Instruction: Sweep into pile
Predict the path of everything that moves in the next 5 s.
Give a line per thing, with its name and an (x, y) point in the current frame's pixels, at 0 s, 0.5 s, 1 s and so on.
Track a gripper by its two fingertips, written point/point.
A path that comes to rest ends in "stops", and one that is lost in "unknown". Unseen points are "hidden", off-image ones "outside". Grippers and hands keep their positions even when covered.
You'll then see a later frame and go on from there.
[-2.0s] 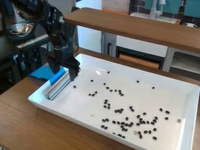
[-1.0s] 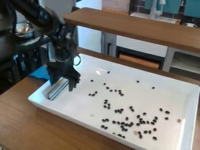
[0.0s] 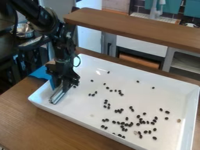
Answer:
silver aluminum bar: (63, 88) (72, 94) (83, 100) (98, 107) (116, 116) (134, 124) (148, 130) (153, 125) (123, 84) (99, 71) (85, 69)
black beans: (127, 116) (128, 116) (128, 116) (132, 119) (138, 122) (143, 126) (154, 128) (163, 129) stops
black robot gripper: (57, 88)/(65, 92) (66, 93)/(75, 98) (76, 98)/(85, 103) (91, 106)/(101, 112) (109, 115)/(119, 121) (126, 124)/(137, 131) (140, 129)/(152, 136) (145, 123)/(158, 129) (115, 83)/(126, 87) (92, 69)/(101, 73) (79, 67)/(87, 71)

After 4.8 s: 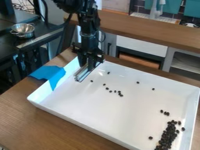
silver aluminum bar: (88, 69) (81, 69) (81, 74) (83, 77) (92, 78) (99, 81) (106, 84) (115, 88) (123, 91) (132, 93) (140, 96)
black robot gripper: (82, 67)/(90, 71) (75, 67)/(83, 71) (74, 73)/(82, 77) (76, 76)/(83, 80) (85, 78)/(93, 82) (93, 80)/(101, 84) (100, 83)/(108, 87) (110, 87)/(118, 91) (118, 90)/(127, 95) (126, 92)/(135, 96) (134, 95)/(143, 100)

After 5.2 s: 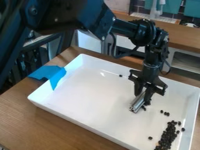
silver aluminum bar: (143, 98) (146, 100) (161, 112) (150, 92) (132, 75) (107, 69) (105, 78) (110, 82) (120, 87) (127, 89) (131, 88)
black beans: (165, 130) (166, 131) (168, 131) (168, 131) stops
black robot gripper: (137, 96)/(146, 101) (140, 99)/(149, 104) (154, 110)/(164, 116) (142, 90)/(153, 95) (124, 74)/(135, 78) (101, 69)/(111, 71) (99, 81)/(108, 83) (104, 84)/(113, 87) (114, 89)/(124, 92) (120, 91)/(130, 94) (125, 90)/(135, 94)

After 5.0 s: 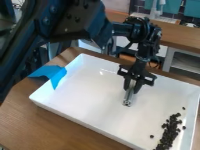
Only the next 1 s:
silver aluminum bar: (131, 88) (156, 101) (162, 105)
black robot gripper: (125, 90)/(135, 94) (150, 101)/(160, 106) (156, 103)/(166, 109)

